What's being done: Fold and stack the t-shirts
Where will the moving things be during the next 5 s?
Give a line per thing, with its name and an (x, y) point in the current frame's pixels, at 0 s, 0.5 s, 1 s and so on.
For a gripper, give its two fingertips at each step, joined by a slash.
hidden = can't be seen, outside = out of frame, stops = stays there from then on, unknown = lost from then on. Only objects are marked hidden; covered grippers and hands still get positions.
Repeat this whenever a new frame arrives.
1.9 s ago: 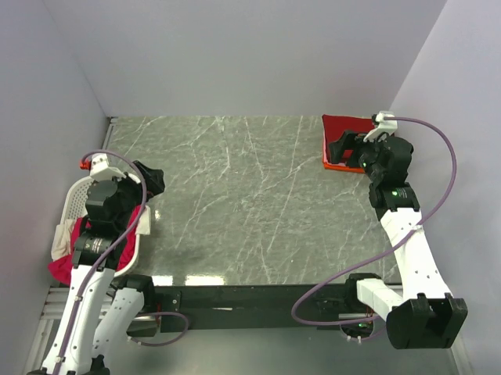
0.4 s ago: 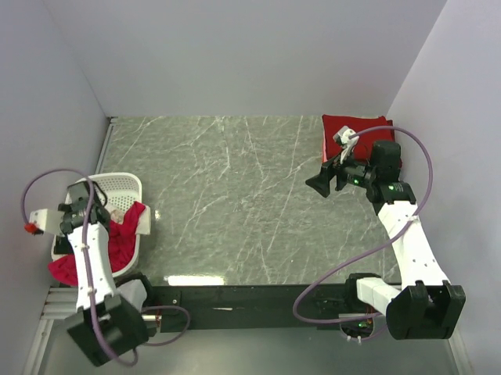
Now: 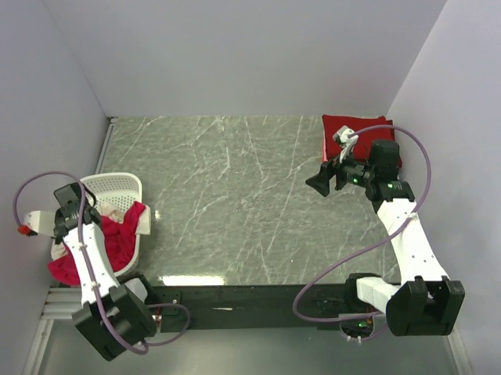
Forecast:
bright red t-shirt: (100, 246) (107, 179) (163, 135) (231, 144) (245, 170) (233, 188) (233, 188) (233, 188) (232, 186) (243, 149) (289, 150)
robot's left gripper: (83, 234)/(83, 234) (79, 131)/(79, 131) (153, 62)/(153, 62) (234, 70)/(234, 70) (210, 129)/(213, 127) (183, 163)/(201, 155) (209, 165)/(226, 174) (221, 168)/(231, 176) (226, 168)/(226, 168) (164, 95)/(164, 95) (119, 114)/(119, 114)
robot's right gripper: (307, 180)/(322, 164) (307, 180)/(323, 164) (310, 179)/(326, 164) (317, 177)/(334, 163) (316, 181)/(332, 166) (294, 197)/(303, 180) (264, 155)/(271, 142) (257, 171)/(265, 164) (256, 166)/(256, 166) (294, 87)/(294, 87) (403, 68)/(403, 68)

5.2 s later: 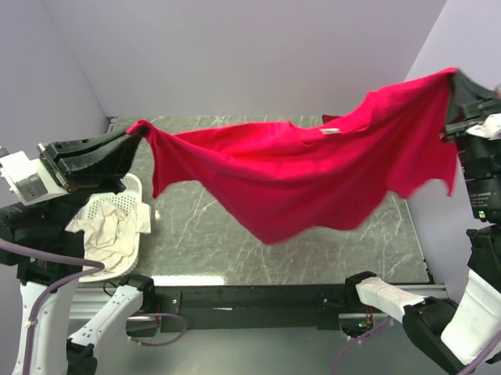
bright red t-shirt: (310, 160) (294, 180) (280, 202) (280, 202) (280, 202) (280, 202) (274, 205) (262, 213) (259, 218) stops
robot's left gripper: (140, 126)/(140, 126) (161, 167)/(161, 167) (148, 186)/(172, 184) (202, 163)/(218, 160) (200, 168)/(217, 167) (200, 178)/(213, 177) (193, 187)/(193, 187) (174, 209)/(181, 204) (184, 142)/(196, 138) (211, 129)/(218, 129) (212, 138)/(218, 138)
robot's right gripper: (442, 58)/(442, 58) (301, 38)/(301, 38) (255, 146)/(268, 130) (277, 197)/(283, 178) (259, 247)/(260, 227) (257, 244)/(258, 238) (251, 244)/(251, 244) (253, 285)/(248, 275) (299, 187)/(307, 177) (331, 182)/(342, 179) (334, 184)/(345, 182)

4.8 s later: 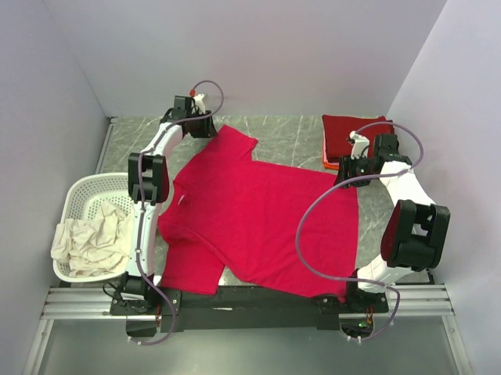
robot's left gripper: (211, 135)/(218, 134) (207, 154)/(208, 154) (190, 154)/(199, 152) (191, 144)/(197, 141) (197, 146)/(201, 144) (198, 145)/(200, 145) (199, 145)/(199, 145) (183, 143)/(183, 143) (190, 143)/(190, 143) stops
robot's right gripper: (334, 184)/(345, 182) (333, 184)/(344, 182) (332, 185)/(342, 183) (331, 185)/(342, 183) (332, 185)/(342, 183) (338, 185)/(349, 183) (341, 185)/(352, 184) (351, 182)/(362, 183) (345, 176)/(355, 177) (340, 177)/(349, 176) (344, 182)/(345, 182)

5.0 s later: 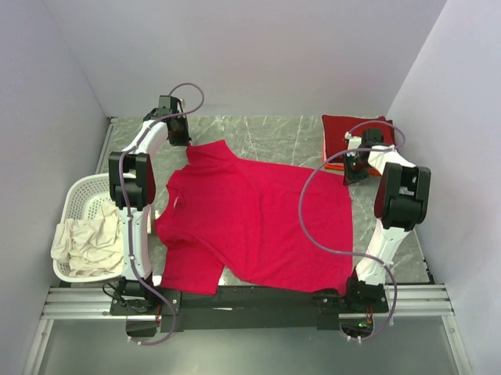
robot's left gripper: (190, 143)/(190, 143) (190, 146)/(190, 146) (190, 146)/(190, 146) (190, 147)/(190, 147) (190, 147)/(190, 147) (189, 148)/(189, 148) (187, 154)/(187, 154) (187, 157)/(187, 157) (187, 155)/(187, 155) (183, 140)/(183, 140) (178, 133)/(178, 133)
robot's right gripper: (344, 183)/(345, 183) (341, 196)/(347, 195) (343, 187)/(351, 186) (345, 182)/(353, 182) (348, 181)/(349, 181) (349, 187)/(349, 187) (346, 195)/(352, 194) (346, 187)/(355, 186) (350, 187)/(350, 187) (354, 172)/(354, 172) (346, 161)/(346, 161)

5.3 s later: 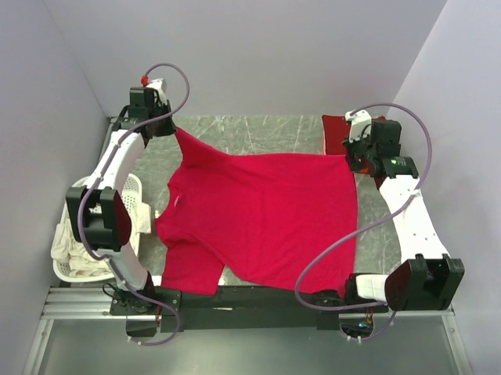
bright red t-shirt: (257, 215) (254, 195) (252, 176) (252, 170) (256, 185) (260, 201) (246, 161) (243, 176) (250, 221) (249, 227) (251, 218)
robot's left gripper: (175, 127)/(175, 127) (162, 109)/(162, 109) (144, 92)/(144, 92) (89, 80)/(89, 80) (53, 89)/(53, 89) (111, 80)/(111, 80) (95, 72)/(95, 72) outside (79, 79)/(79, 79) (169, 125)/(169, 125) (178, 116)/(178, 116)
robot's right gripper: (347, 156)/(347, 156) (352, 133)/(352, 133) (368, 117)/(368, 117) (418, 121)/(418, 121) (456, 126)/(456, 126) (401, 107)/(401, 107) (418, 91)/(418, 91) (467, 123)/(467, 123) (410, 107)/(410, 107) (348, 151)/(348, 151) (341, 148)/(341, 148)

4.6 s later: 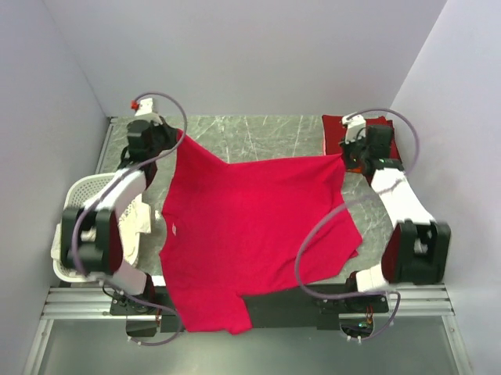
bright red t-shirt: (250, 227) (252, 215) (252, 211) (252, 213) (252, 214) (252, 215) (252, 217) stops
robot's left gripper: (176, 129)/(176, 129) (175, 113)/(175, 113) (170, 110)/(170, 110) (173, 131)/(173, 131) (170, 137)/(170, 137) (170, 144)/(170, 144) (170, 152)/(170, 152) (171, 163)/(171, 163) (171, 171)/(171, 171) (172, 175)/(172, 175) (173, 167)/(173, 167)
robot's right gripper: (343, 155)/(343, 155) (341, 143)/(341, 143) (337, 136)/(337, 136) (335, 148)/(335, 148) (337, 148)/(337, 148) (335, 145)/(335, 145) (336, 146)/(336, 146) (336, 152)/(336, 152) (338, 157)/(338, 157) (339, 153)/(339, 153) (334, 139)/(334, 139)

